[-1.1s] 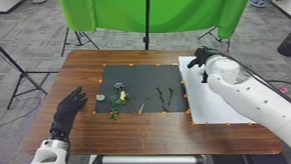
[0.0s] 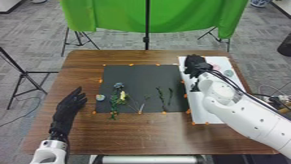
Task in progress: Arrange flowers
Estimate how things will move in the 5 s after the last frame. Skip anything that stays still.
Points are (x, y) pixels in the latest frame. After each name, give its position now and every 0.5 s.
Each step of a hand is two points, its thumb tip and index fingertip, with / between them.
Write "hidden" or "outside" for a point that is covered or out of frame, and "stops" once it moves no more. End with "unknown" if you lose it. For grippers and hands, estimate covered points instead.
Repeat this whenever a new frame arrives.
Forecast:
pale blue flower: (188, 68) (146, 80) (138, 91) (139, 94) (140, 96) stops
teal flower: (229, 73) (229, 73) (229, 73) (229, 73) (229, 73) hidden hidden hidden hidden (164, 81) (164, 83)
right hand: (185, 72)/(186, 66) (144, 84)/(142, 78) (135, 95)/(133, 89) (134, 95)/(136, 88) (140, 87)/(145, 79) (199, 59)/(207, 44) (211, 69)/(215, 59) (223, 79)/(222, 74) (198, 73)/(200, 67) (163, 83)/(164, 77) (159, 88)/(164, 79)

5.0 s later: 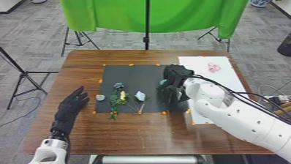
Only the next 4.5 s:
pink flower: (214, 68) (214, 68) hidden (214, 68) (211, 71) (196, 80) (185, 90) (175, 100) stops
left hand: (89, 98)/(87, 93) (89, 98)/(87, 93) (89, 98)/(87, 93) (89, 98)/(87, 93) (89, 98)/(88, 93) (90, 98)/(88, 93) (90, 98)/(88, 93) (90, 98)/(89, 93) (90, 98)/(89, 92) (92, 90)/(90, 83)
right hand: (159, 88)/(164, 79) (164, 91)/(166, 82) (177, 59)/(181, 51) (205, 70)/(212, 61) (210, 74)/(210, 69) (191, 82)/(192, 77) (183, 92)/(185, 85) (175, 101)/(179, 93) (197, 70)/(193, 61) (206, 72)/(208, 64)

